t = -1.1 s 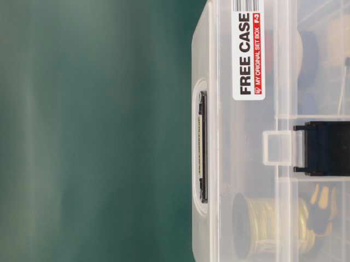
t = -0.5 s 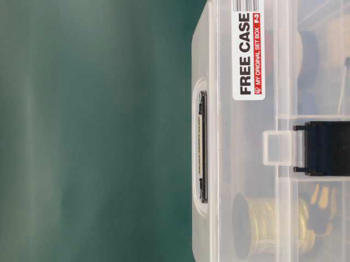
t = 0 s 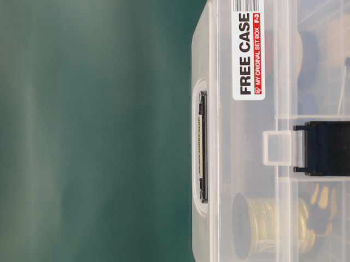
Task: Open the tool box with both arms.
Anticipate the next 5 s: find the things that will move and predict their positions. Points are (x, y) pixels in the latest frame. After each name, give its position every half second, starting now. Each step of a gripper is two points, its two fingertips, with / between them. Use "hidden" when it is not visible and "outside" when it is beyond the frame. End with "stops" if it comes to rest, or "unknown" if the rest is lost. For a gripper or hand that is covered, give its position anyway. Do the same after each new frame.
translucent plastic toolbox lid: (240, 142) (240, 141) (239, 141) (226, 140) (203, 140) (177, 140) (170, 142) (171, 143) (172, 143) (178, 143) (185, 143)
right gripper: outside outside outside outside outside (150, 7)/(158, 2) (141, 14)/(152, 11) (146, 26)/(153, 24) (155, 28)/(161, 27) (158, 23)/(164, 21) (159, 16)/(166, 12)

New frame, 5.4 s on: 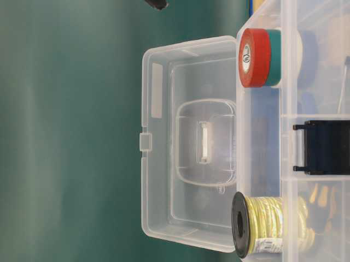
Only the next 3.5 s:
right gripper: (160, 10)/(167, 5) (177, 3)/(181, 1) outside outside outside outside outside outside

